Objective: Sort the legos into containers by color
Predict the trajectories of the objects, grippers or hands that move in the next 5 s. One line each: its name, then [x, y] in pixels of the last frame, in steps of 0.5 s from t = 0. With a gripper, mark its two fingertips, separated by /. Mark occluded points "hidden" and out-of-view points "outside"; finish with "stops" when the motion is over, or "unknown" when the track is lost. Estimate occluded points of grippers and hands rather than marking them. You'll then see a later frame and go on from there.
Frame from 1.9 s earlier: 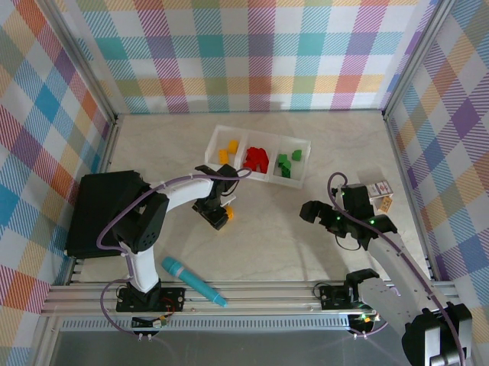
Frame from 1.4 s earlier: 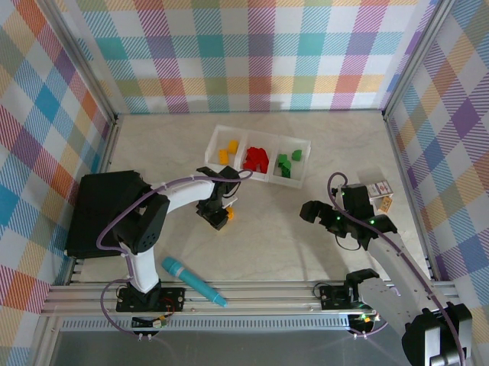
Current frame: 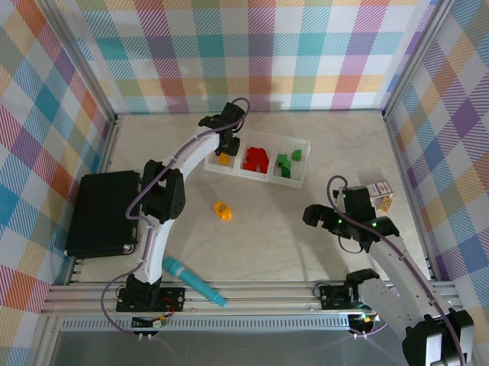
robot's left gripper: [220, 145]/[230, 148] [214, 145]/[229, 148] [215, 149]/[230, 152] [211, 182]/[231, 184] [208, 209]/[235, 203] [201, 214]/[225, 201] [208, 221]/[229, 207] [214, 220]/[229, 208] [213, 219]/[226, 209] [209, 219]/[219, 211] [209, 196]/[219, 192]

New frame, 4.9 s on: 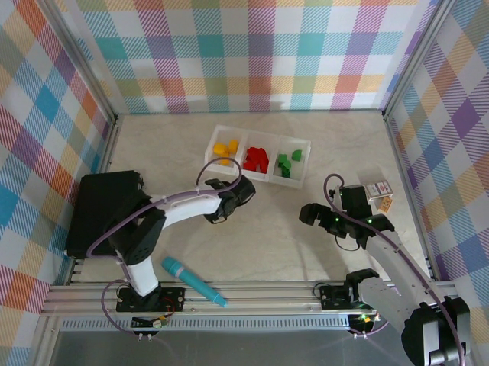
rounded yellow-orange lego piece: hidden [219, 181] [165, 221] [161, 223] [161, 223] hidden hidden hidden [228, 149] stops
robot's left gripper: [208, 209]/[217, 204] [197, 158]/[215, 154] [202, 151]/[220, 148] [166, 200]/[187, 190] [150, 235]/[167, 218] [155, 233]/[169, 218] [161, 225]/[168, 219] [187, 165]/[196, 160] [217, 149]/[226, 146] [223, 146]/[236, 144] [209, 141]/[226, 139]

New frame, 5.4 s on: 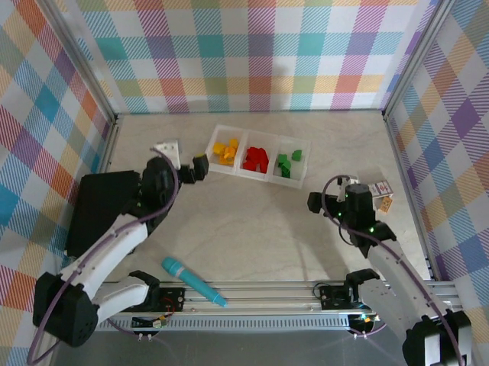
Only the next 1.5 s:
robot's left gripper: [173, 155]/[202, 155] [149, 192]/[178, 189] [155, 189]/[182, 188] [157, 177]/[182, 176]
robot's right gripper: [314, 196]/[339, 199] [318, 197]/[345, 195] [321, 178]/[347, 176] [324, 177]/[349, 177]

